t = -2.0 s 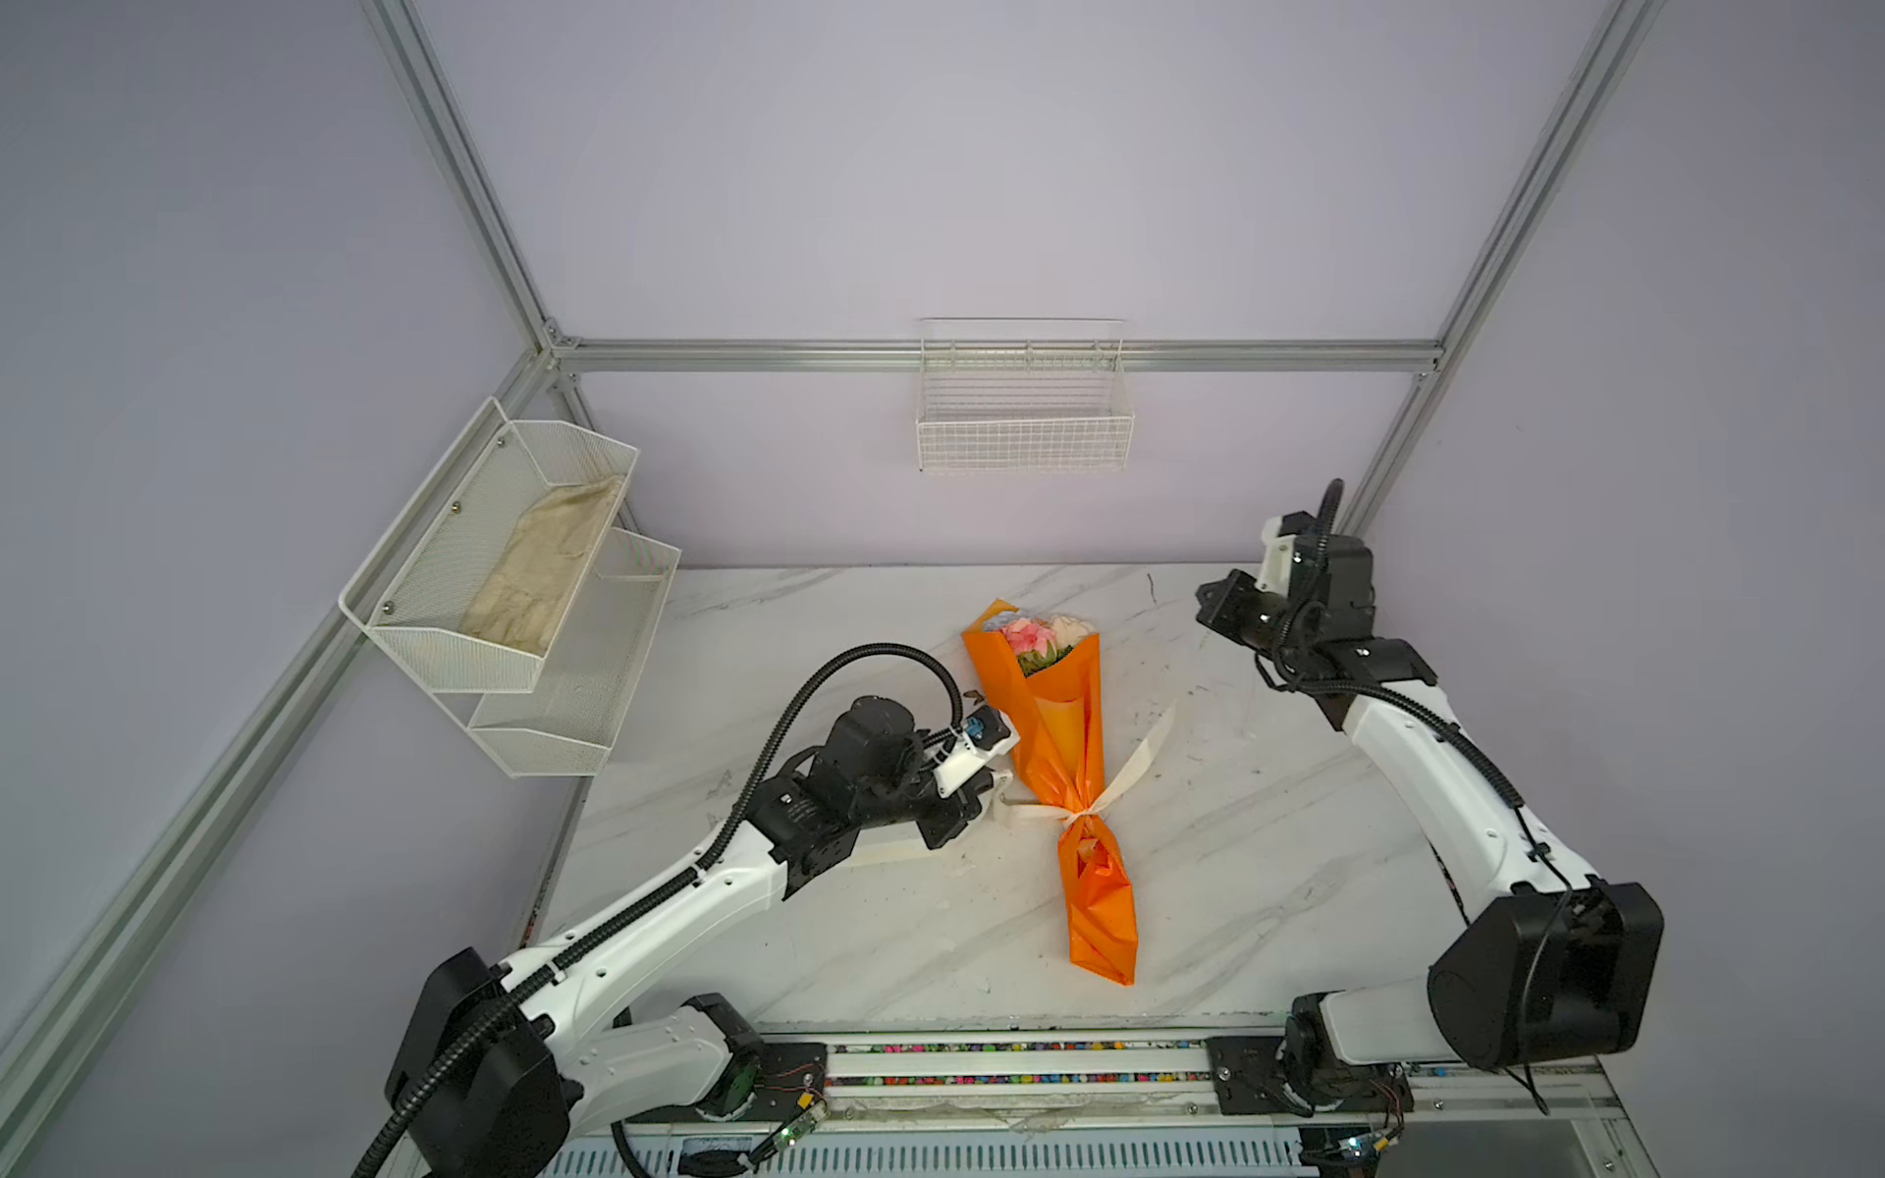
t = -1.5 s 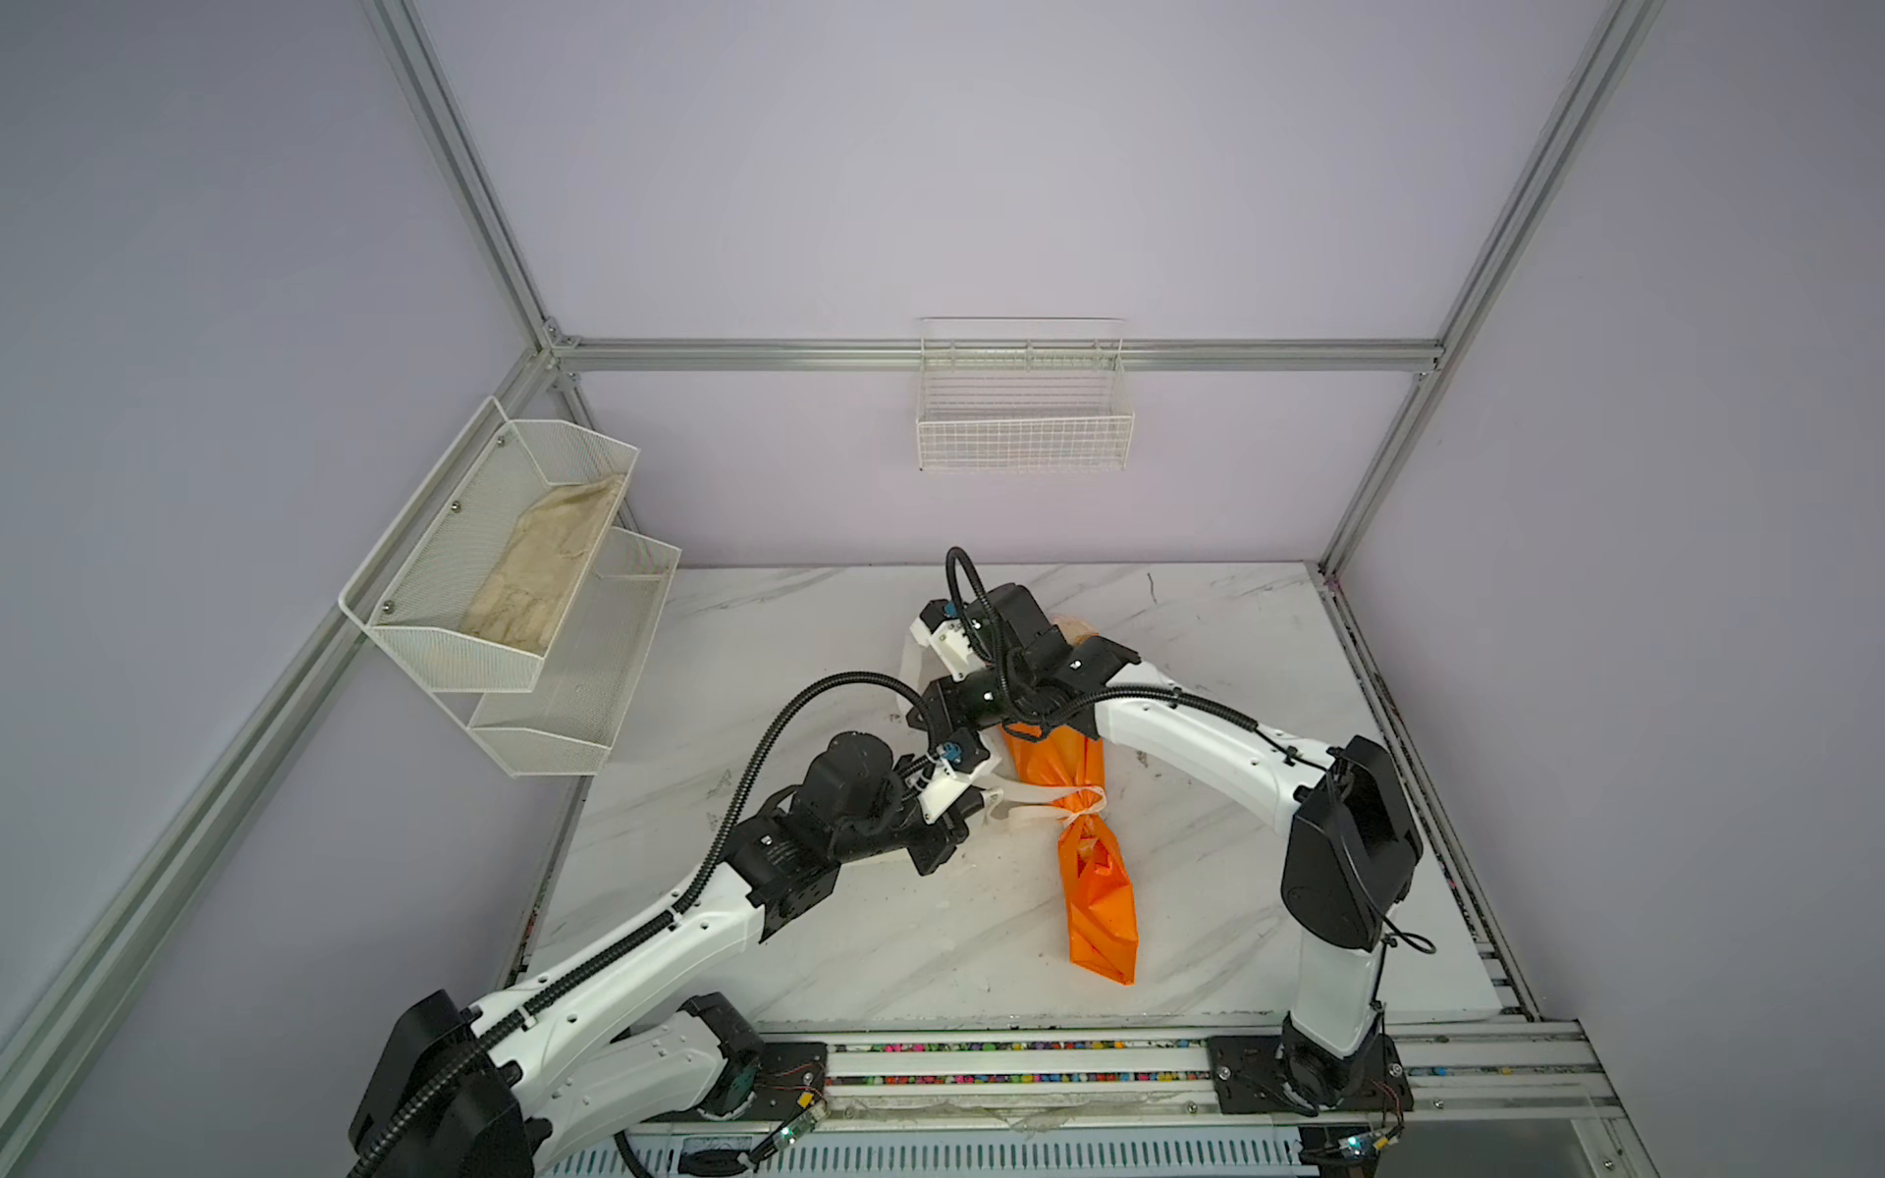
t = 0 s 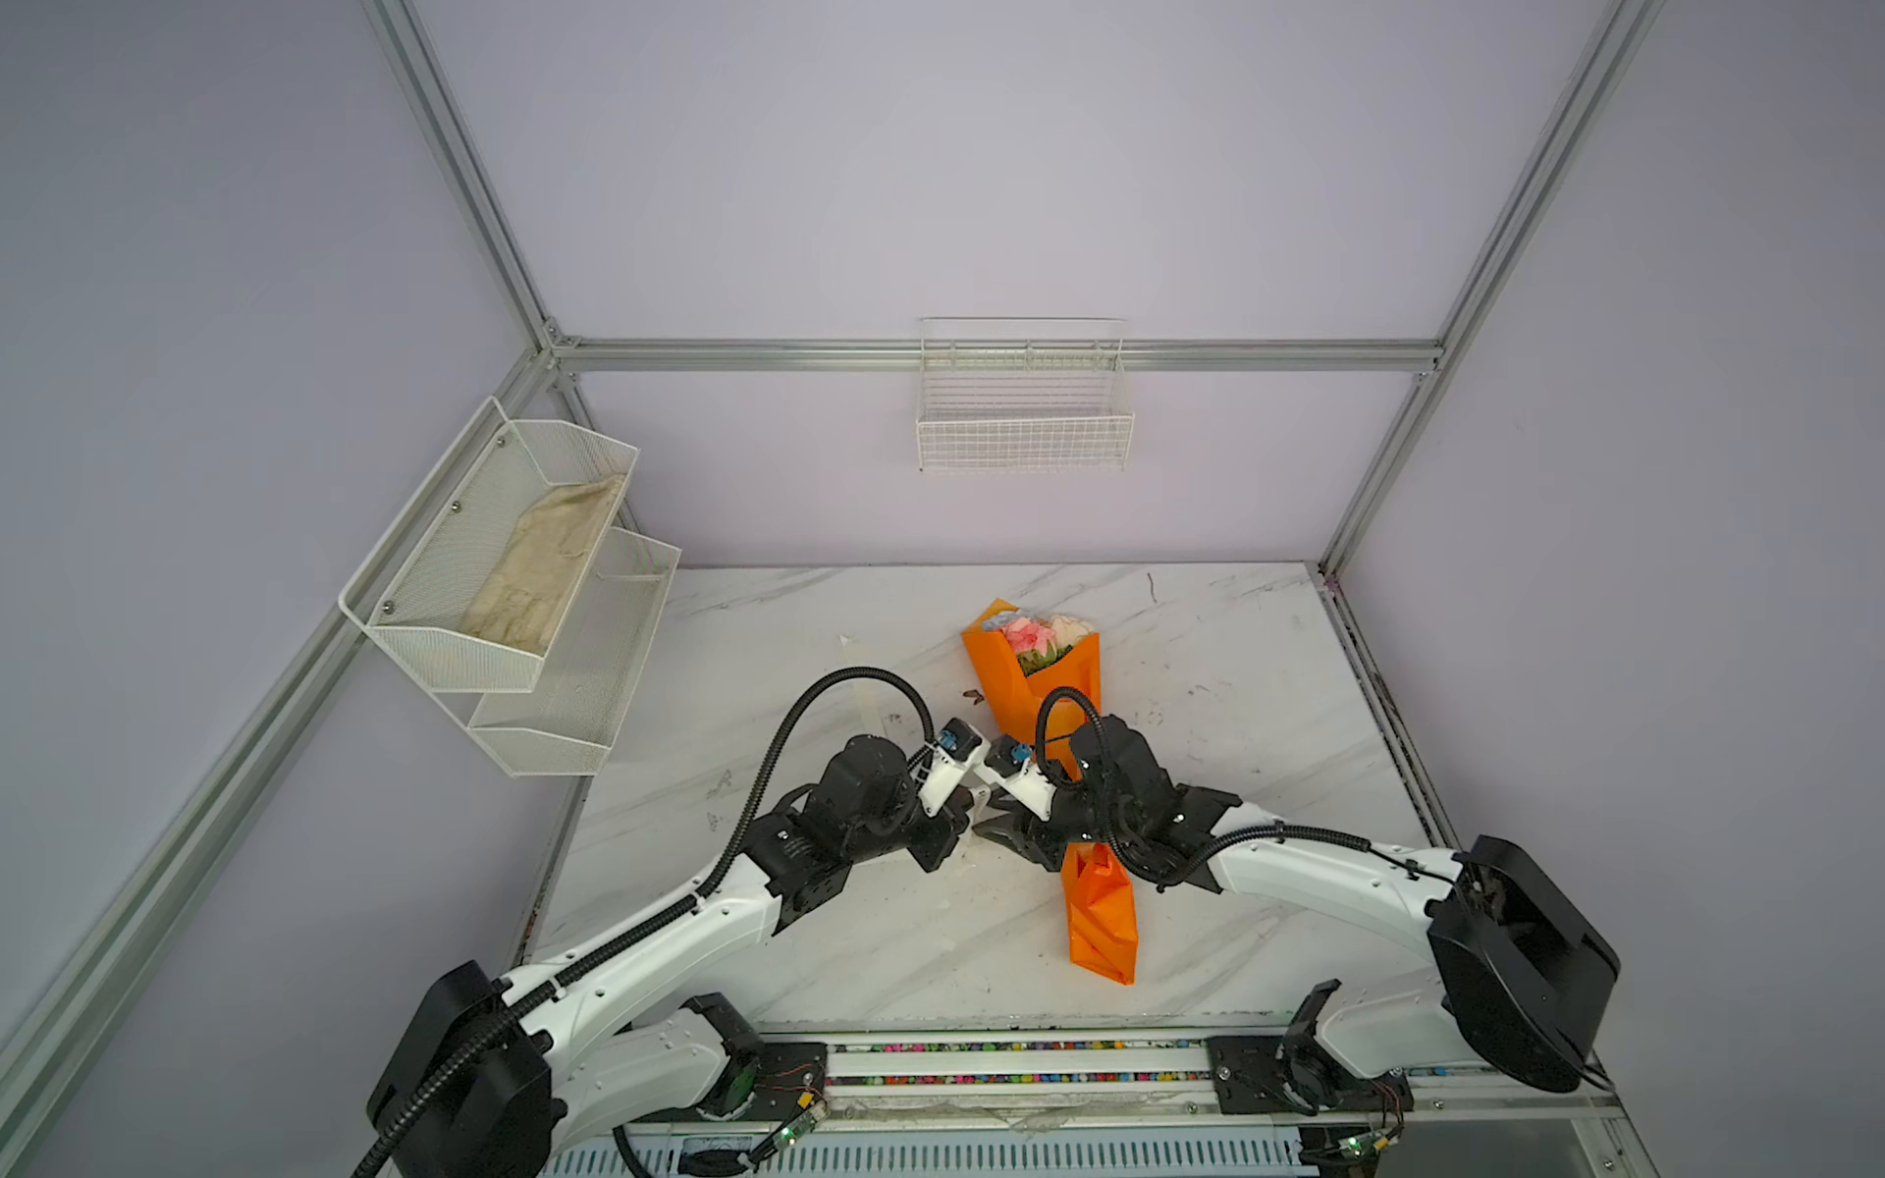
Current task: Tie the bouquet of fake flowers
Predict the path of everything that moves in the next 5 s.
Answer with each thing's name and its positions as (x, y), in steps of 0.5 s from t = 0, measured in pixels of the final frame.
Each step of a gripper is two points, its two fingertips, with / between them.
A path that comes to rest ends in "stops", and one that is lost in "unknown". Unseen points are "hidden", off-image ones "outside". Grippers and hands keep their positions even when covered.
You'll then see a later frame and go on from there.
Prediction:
cream ribbon: (1004, 816) (998, 816) (993, 816) (993, 816) (994, 813) (1016, 802) (1053, 792) (1068, 797) (1078, 801) (1070, 808) (1063, 813)
robot's left gripper: (976, 797)/(977, 798) (964, 802)/(971, 808) (865, 790)/(928, 801) (852, 798)/(909, 787) (887, 791)/(894, 789) (951, 717)/(952, 717) (1069, 826)/(1069, 827) (1162, 880)/(1162, 881) (1204, 845)/(1198, 868) (1091, 762)/(1107, 811) (1025, 753)/(1056, 776)
robot's right gripper: (974, 831)/(982, 806) (1003, 794)/(1003, 793) (1038, 761)/(1039, 761) (1037, 756)/(1037, 756) (1037, 756)/(1037, 755) (1048, 744)/(1048, 744) (1072, 716)/(1072, 716) (1057, 727)/(1058, 727) (1056, 731)/(1057, 731) stops

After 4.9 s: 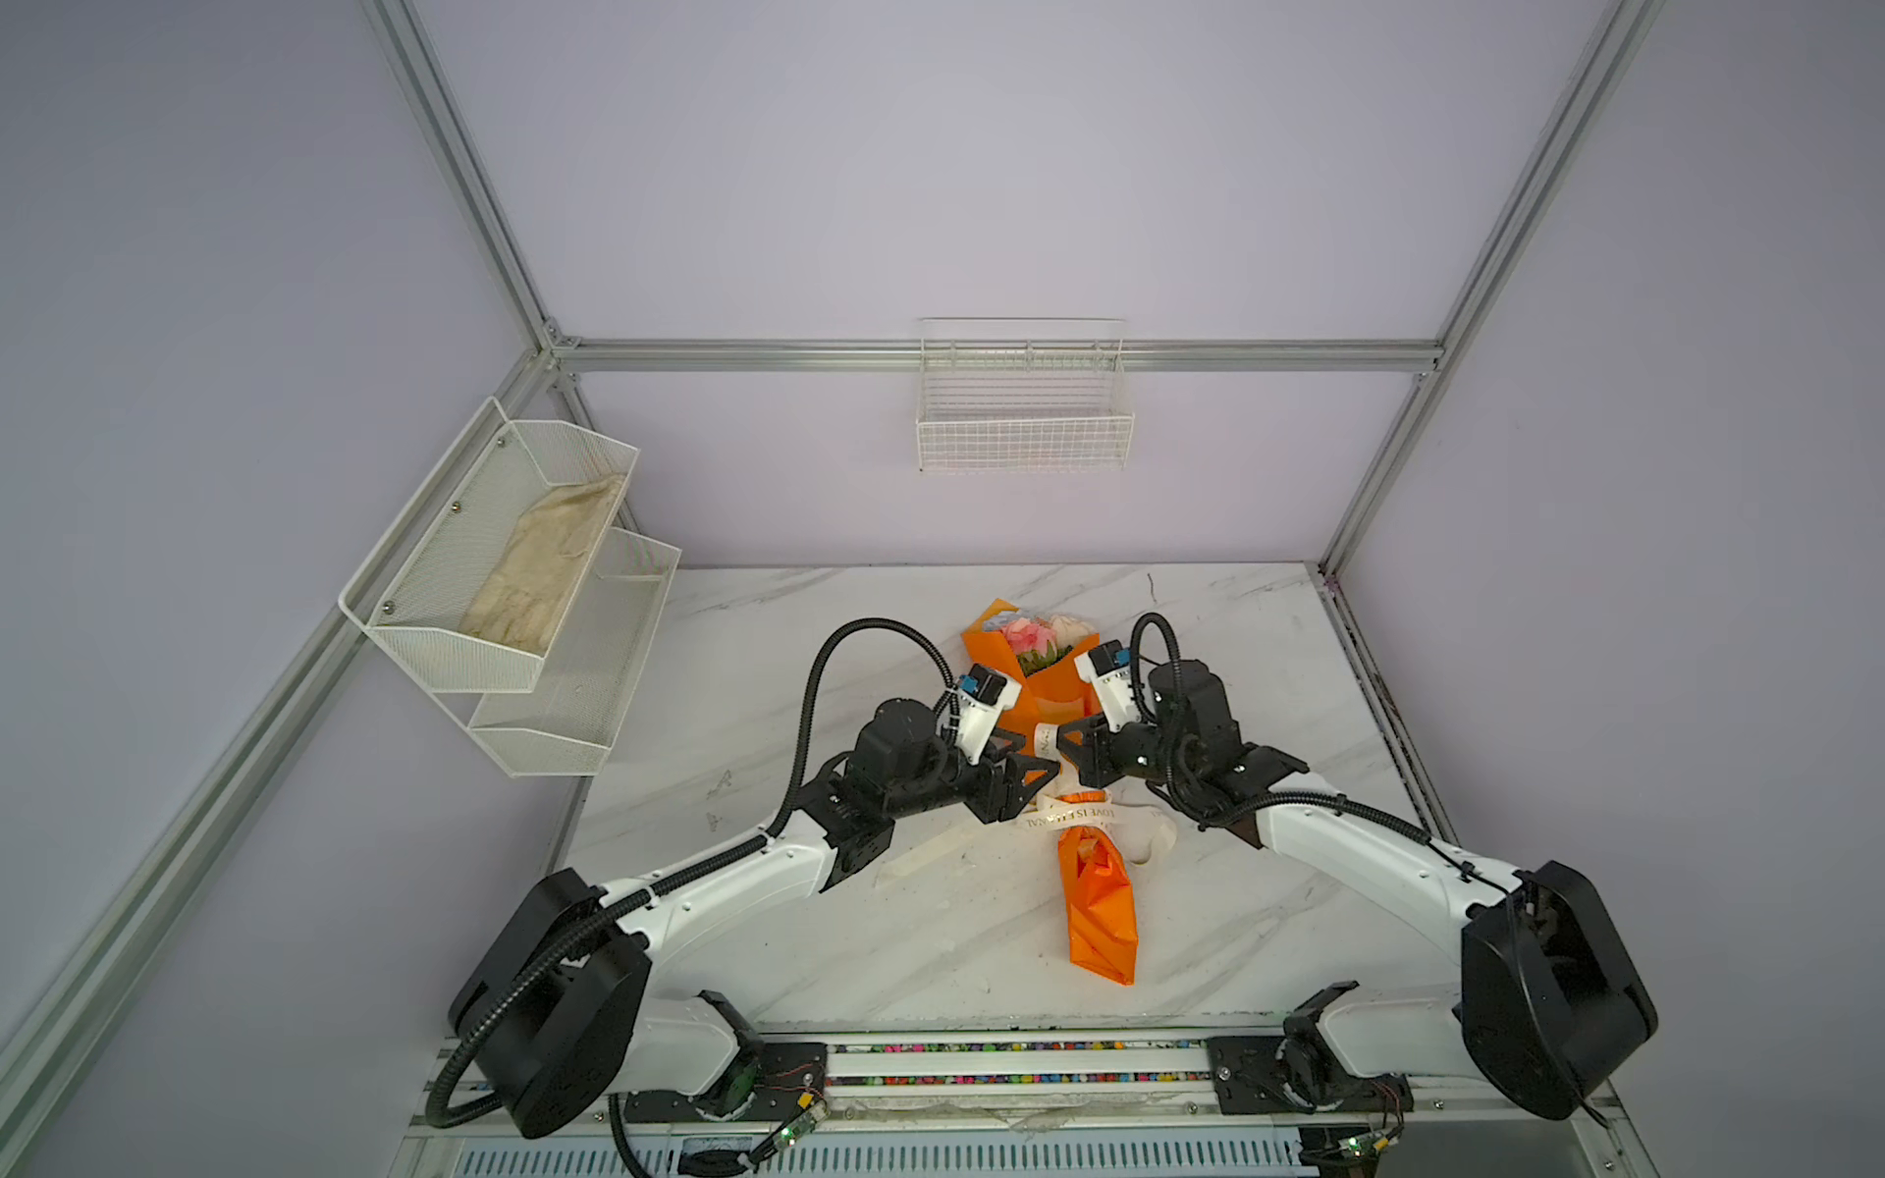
robot's left gripper: (1027, 742)/(1057, 767) (1035, 763)/(1060, 779) (1049, 759)/(1050, 759) (1041, 751)/(1042, 751) (1035, 768)/(1036, 769) (1034, 774)/(1034, 774) (1029, 782)/(1029, 783) (990, 787)/(991, 787) stops
robot's right gripper: (1048, 736)/(1048, 736) (1039, 746)/(1039, 746) (1048, 744)/(1056, 740) (1087, 754)/(1107, 755) (1139, 799)/(1164, 818) (1142, 835)/(1169, 855) (1162, 853)/(1163, 853) (1234, 752)/(1234, 752) (1179, 748)/(1182, 748) (1181, 704)/(1208, 699) (1217, 762)/(1267, 778)

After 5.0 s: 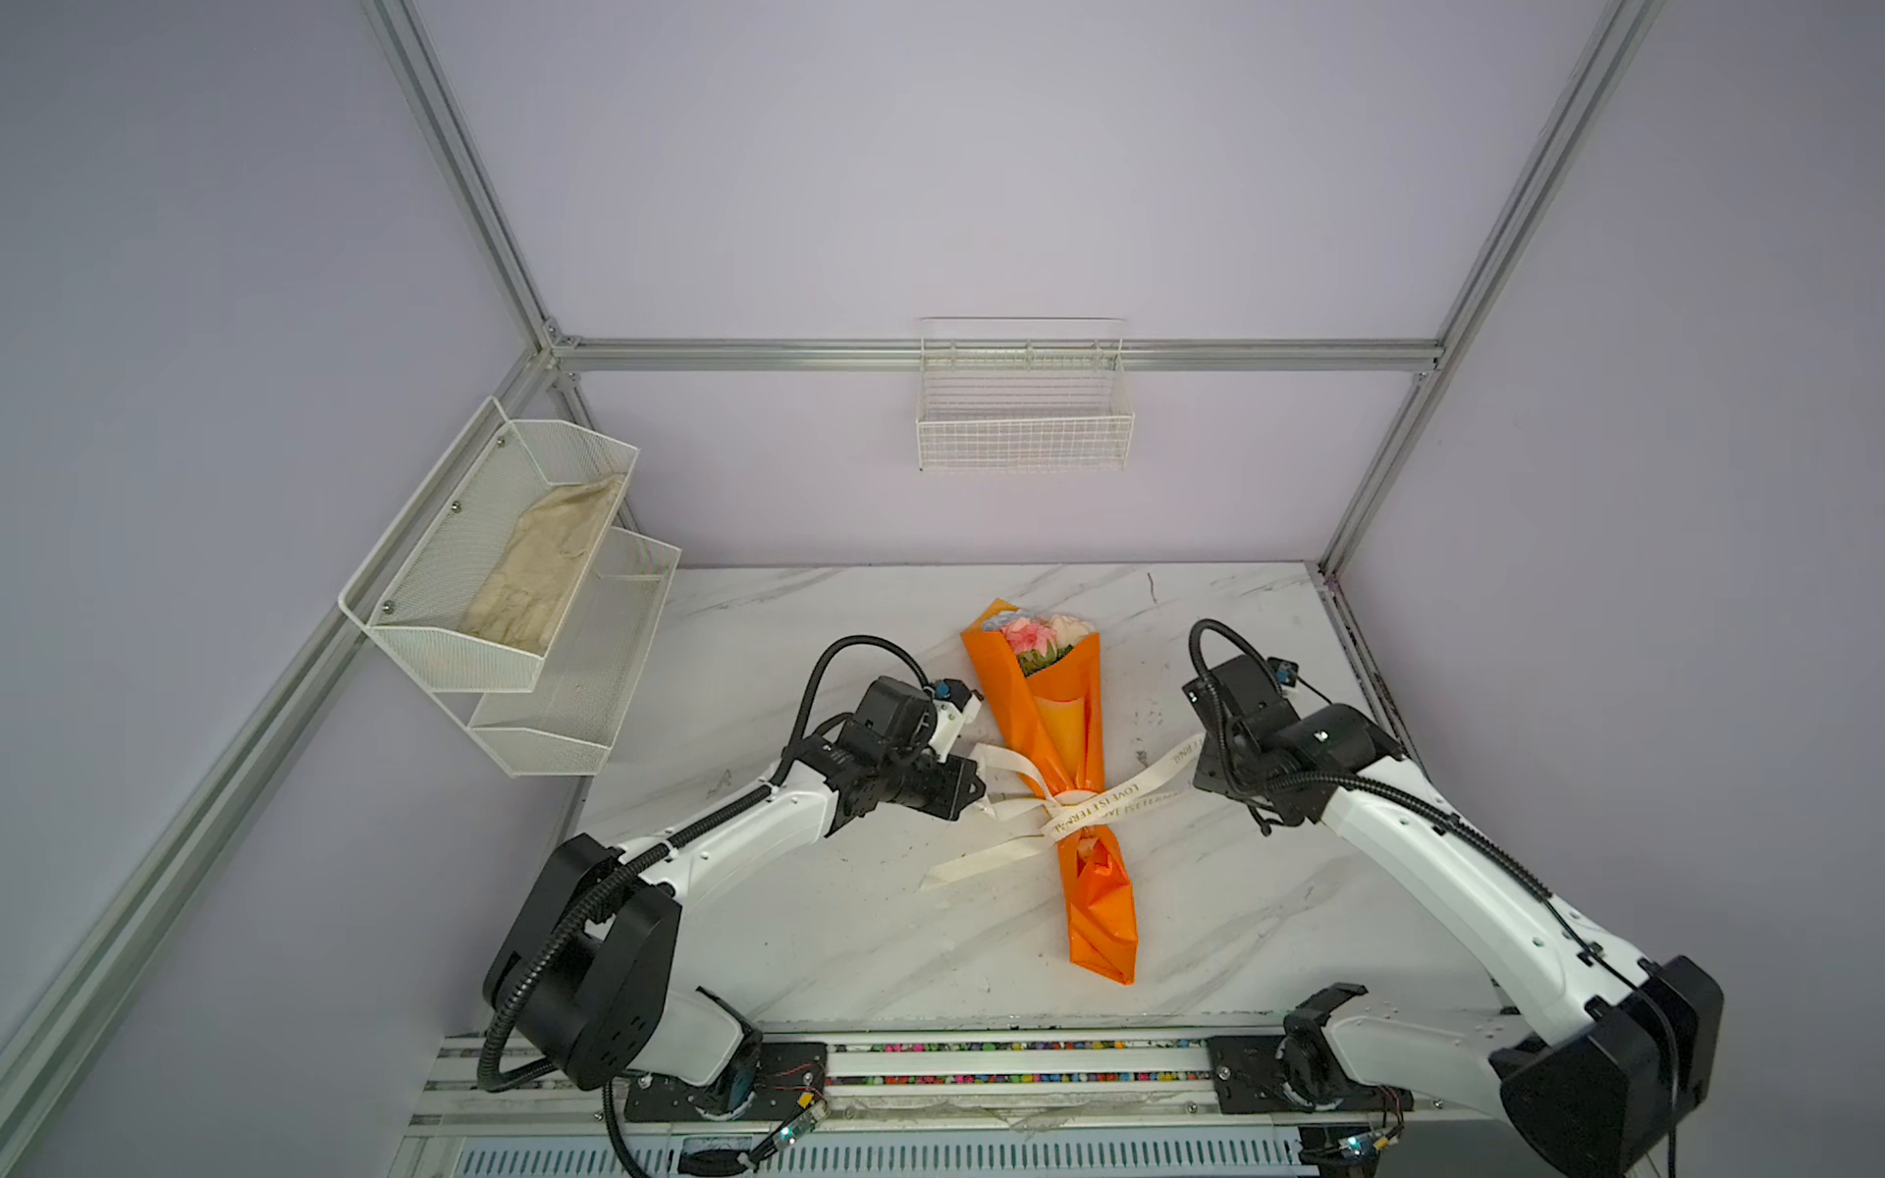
robot's left gripper: (983, 791)/(984, 791) (984, 790)/(984, 790) (984, 785)/(985, 785) (984, 785)/(985, 785) (983, 790)/(983, 790) (959, 820)/(961, 820) (919, 814)/(949, 821) (1001, 772)/(1020, 783) stops
robot's right gripper: (1217, 762)/(1267, 777) (1222, 780)/(1262, 819) (1096, 795)/(1124, 808) (1094, 804)/(1101, 807) (1141, 788)/(1144, 789) (1310, 774)/(1316, 781) (1272, 748)/(1300, 770) (1099, 766)/(1114, 781) (1073, 784)/(1089, 802) (1070, 786)/(1083, 801) (1075, 781)/(1075, 782)

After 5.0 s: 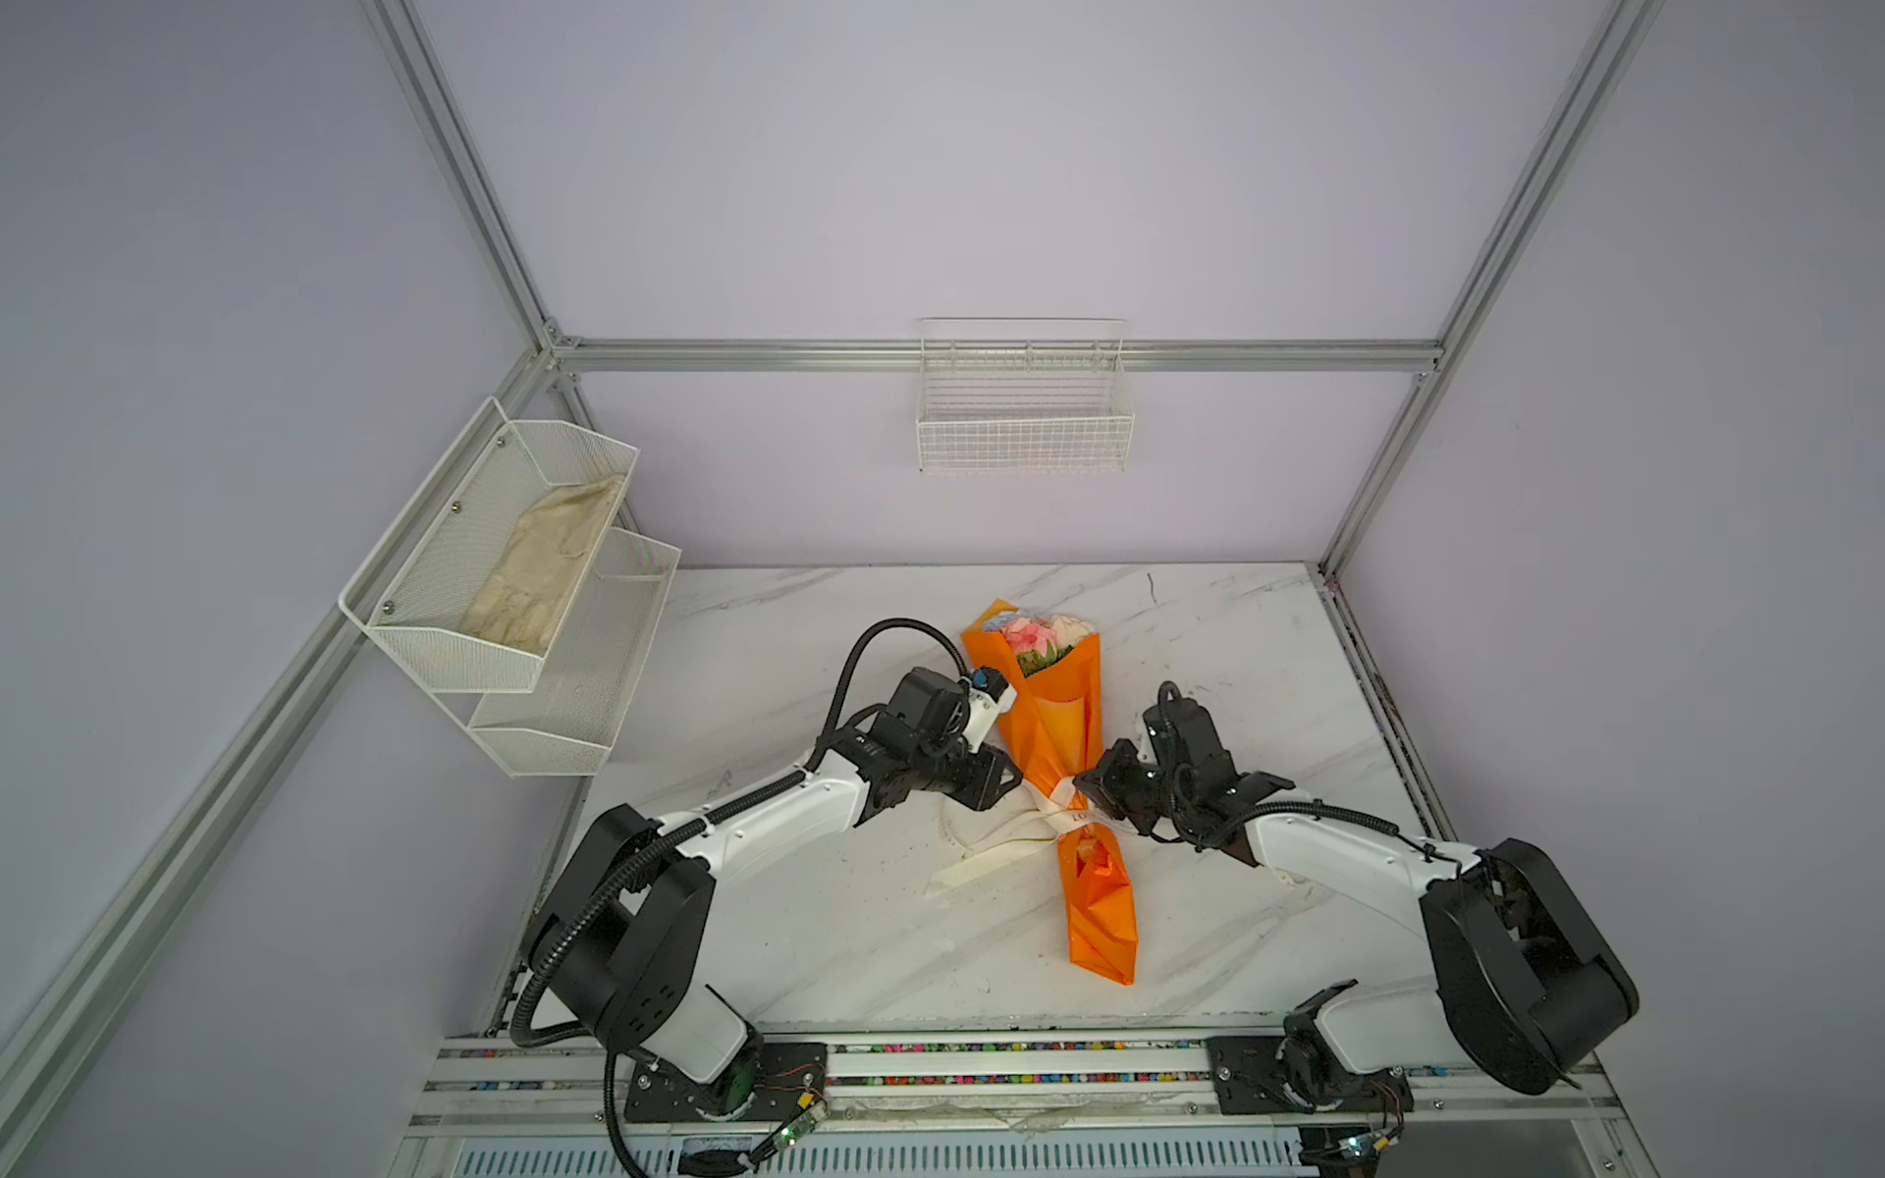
orange wrapped bouquet: (1066, 775) (1066, 741) (1063, 752) (1063, 754) (1063, 754) (1063, 754) (1063, 754) (1063, 754) (1063, 753) (1058, 749) (1053, 734)
cream ribbon: (1040, 816) (1034, 779) (1033, 788) (1027, 796) (1025, 798) (1025, 798) (1022, 798) (1023, 795) (1025, 795) (1027, 790) (1028, 777)
robot's left gripper: (1002, 769)/(1022, 779) (1014, 760)/(1036, 773) (1032, 775)/(1052, 804) (1056, 756)/(1072, 786) (1060, 761)/(1073, 783) (1063, 772)/(1068, 781) (1062, 768)/(1062, 769) (1061, 750)/(1061, 751) (1057, 742)/(1057, 744) (1060, 726)/(1060, 727) (1062, 710)/(1062, 712)

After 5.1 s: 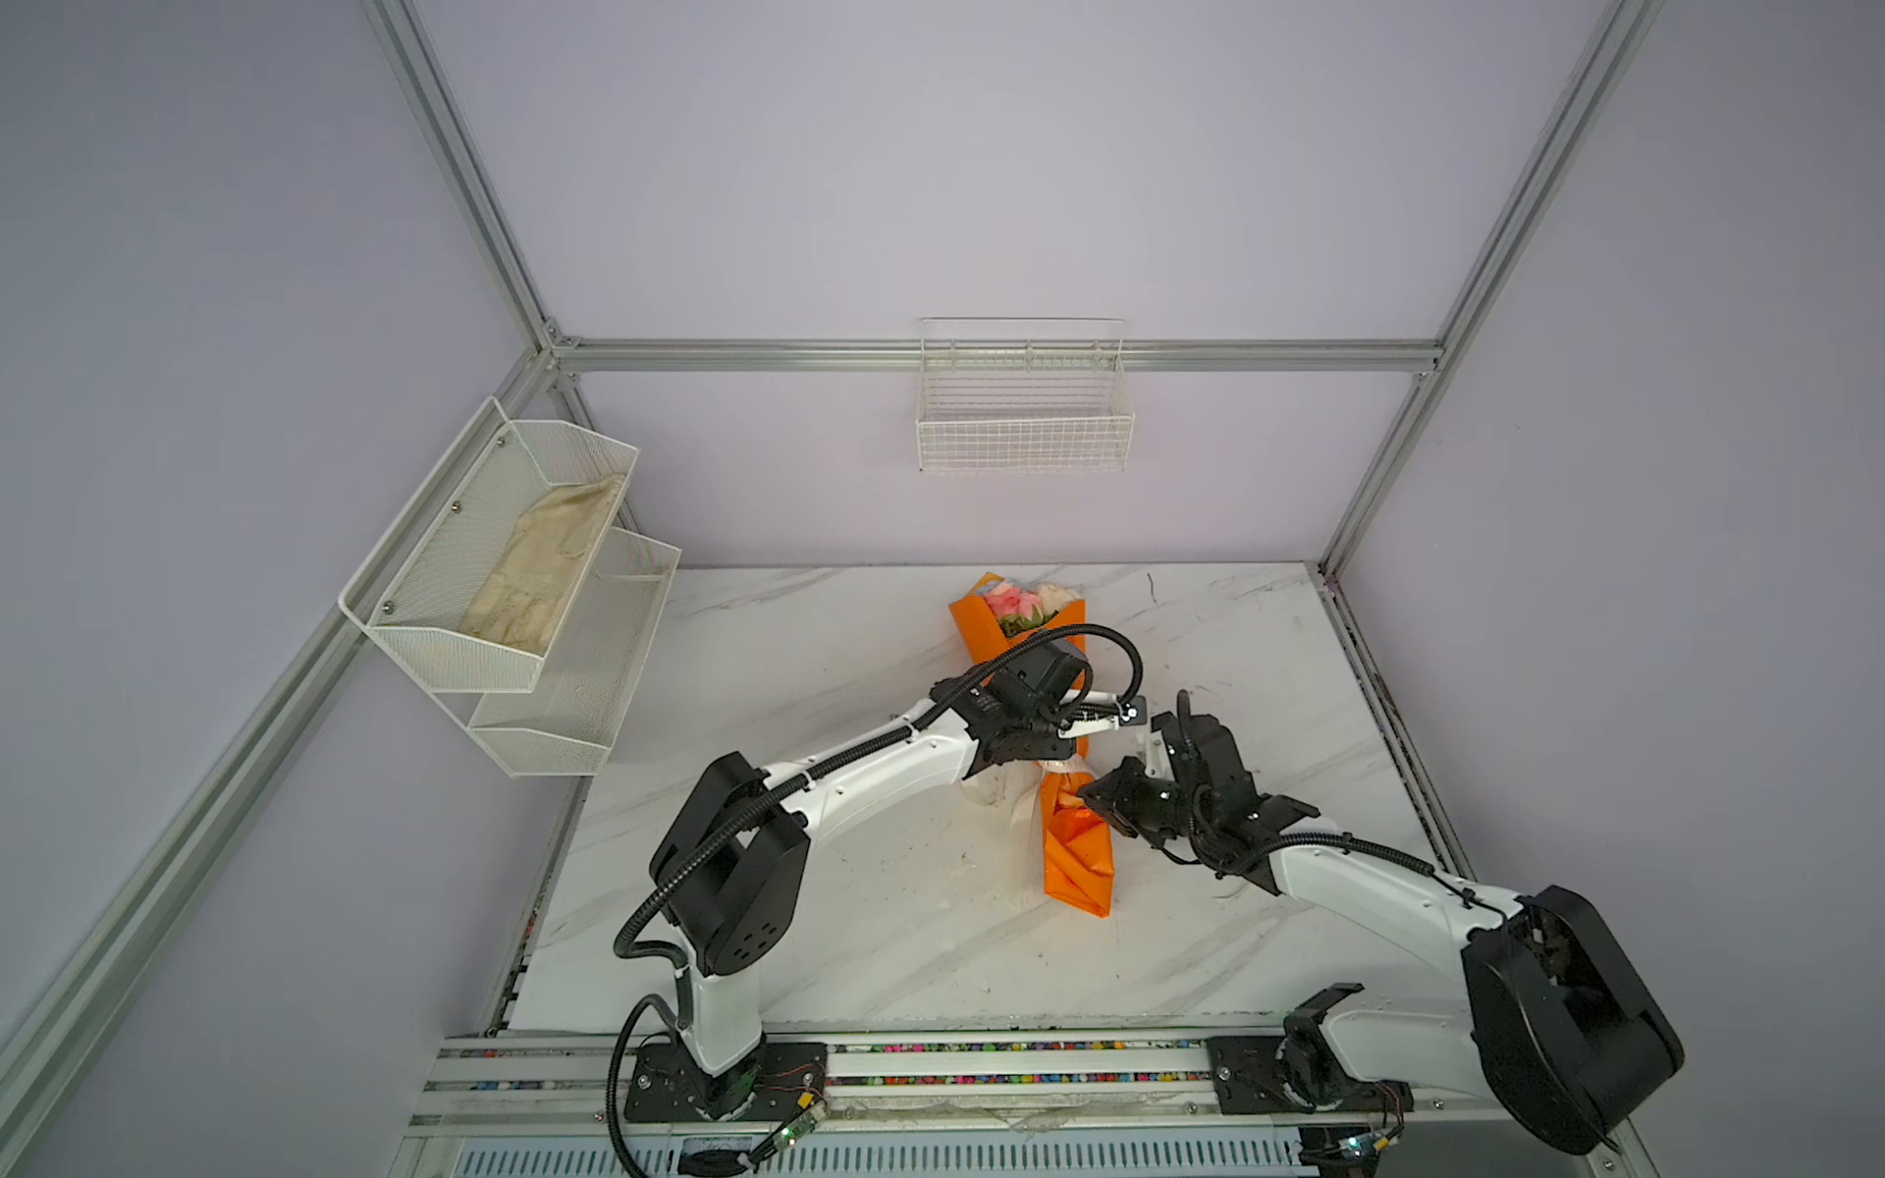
robot's left gripper: (1066, 706)/(1066, 707) (1061, 736)/(1062, 737) (1063, 770)/(1064, 771) (1067, 779)/(1067, 780) (1058, 748)/(1070, 766) (1067, 744)/(1077, 758) (1062, 765)/(1071, 780) (1062, 782)/(1070, 798) (1074, 788)/(1082, 806) (1073, 800)/(1078, 813) (1076, 787)/(1076, 788)
robot's right gripper: (1077, 795)/(1080, 797) (1091, 787)/(1095, 792) (1090, 758)/(1101, 778) (1065, 758)/(1072, 775) (1074, 779)/(1074, 779) (1075, 782)/(1075, 782) (1076, 786)/(1077, 786) (1079, 780)/(1079, 780) (1080, 785)/(1081, 785) (1080, 784)/(1081, 785) (1087, 800)/(1088, 801)

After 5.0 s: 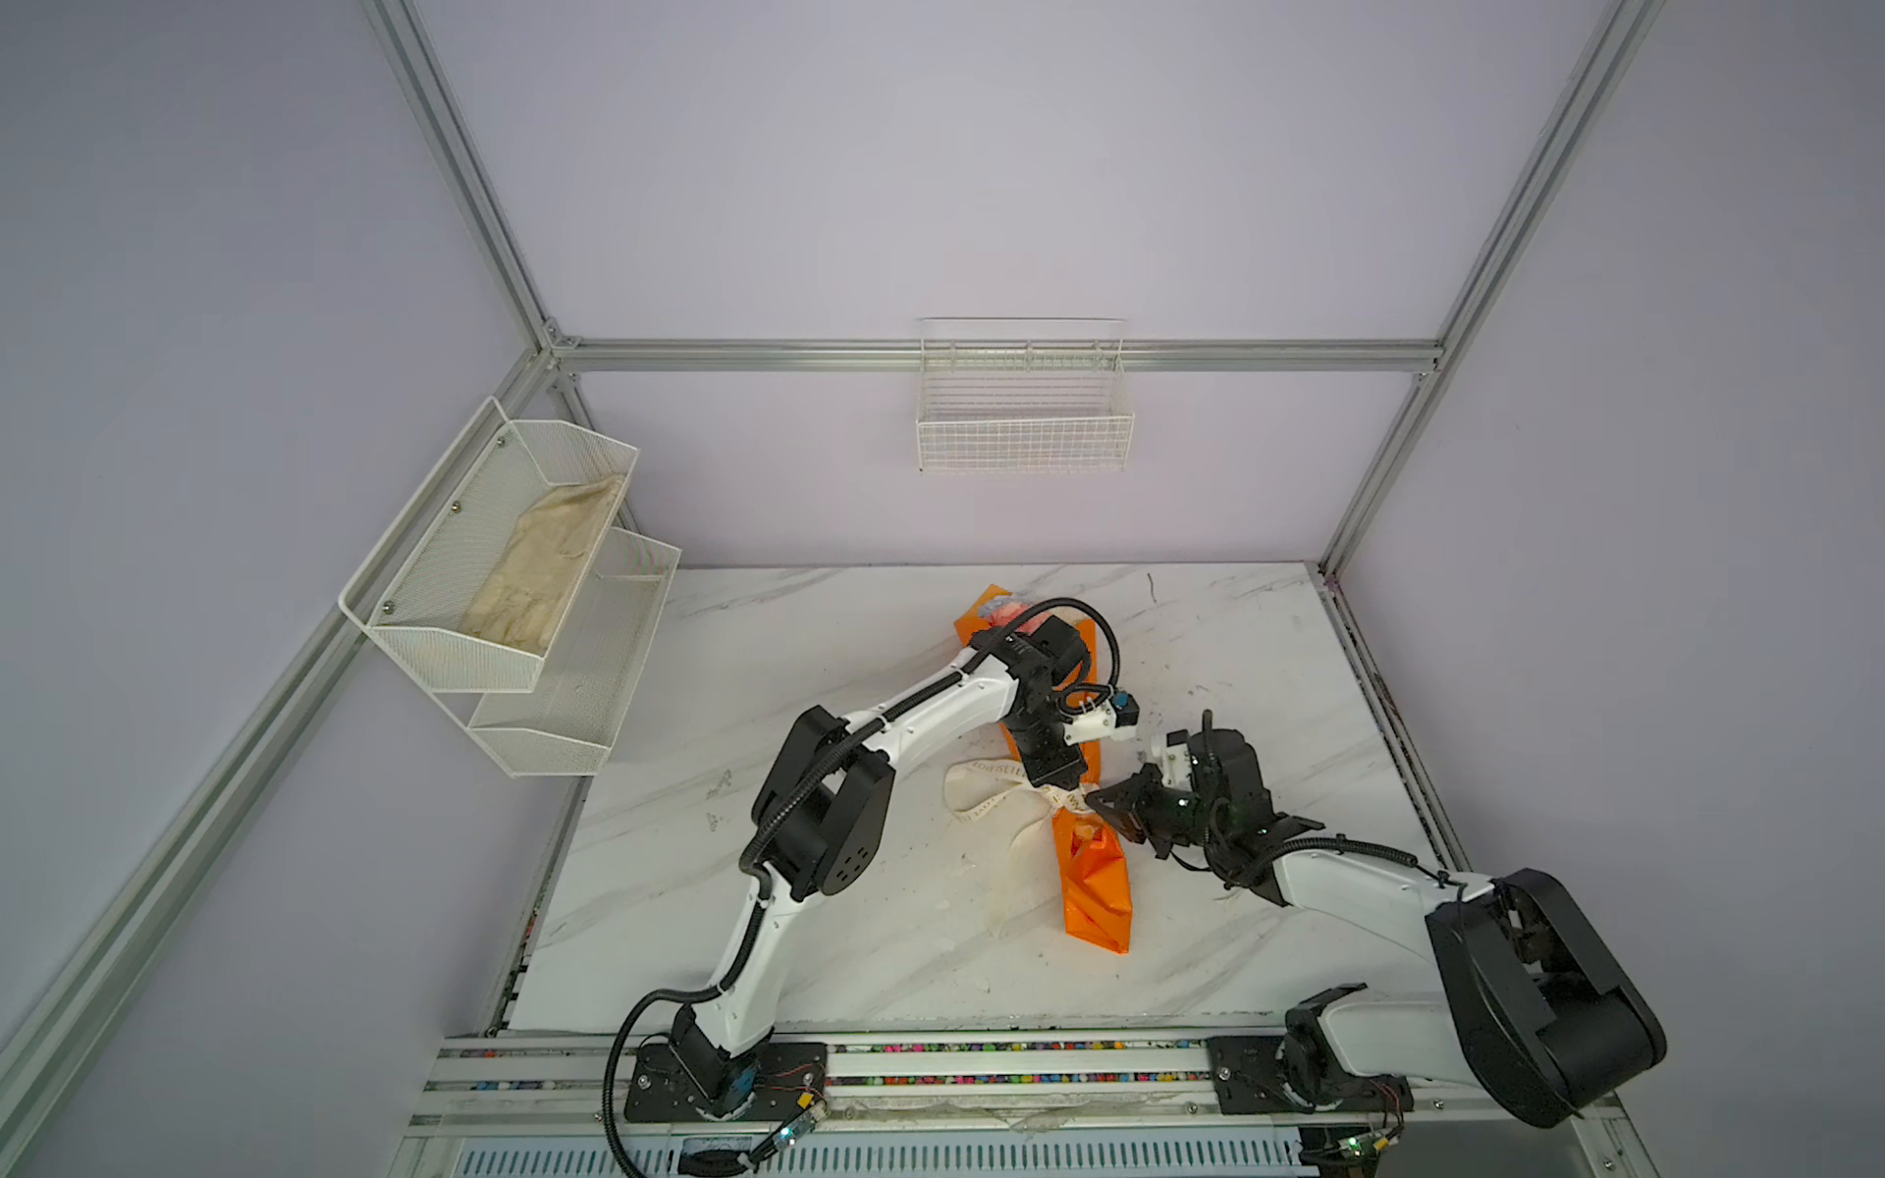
robot's left gripper: (1076, 787)/(1076, 788) (1077, 770)/(1077, 770) (1075, 767)/(1075, 768) (1070, 765)/(1071, 766) (1067, 771)/(1067, 772) (1072, 768)/(1072, 768) (1072, 767)/(1072, 768) (1072, 767)/(1072, 768) (1071, 768)/(1072, 768) (1039, 751)/(1056, 770) (980, 757)/(1009, 780)
robot's right gripper: (1087, 800)/(1088, 801) (1089, 800)/(1090, 801) (1104, 750)/(1121, 759) (1095, 751)/(1113, 742) (1093, 756)/(1108, 743) (1092, 777)/(1105, 771) (1081, 772)/(1094, 765) (1075, 780)/(1087, 772) (1065, 768)/(1077, 760) (1079, 760)/(1080, 760) (1082, 759)/(1082, 758)

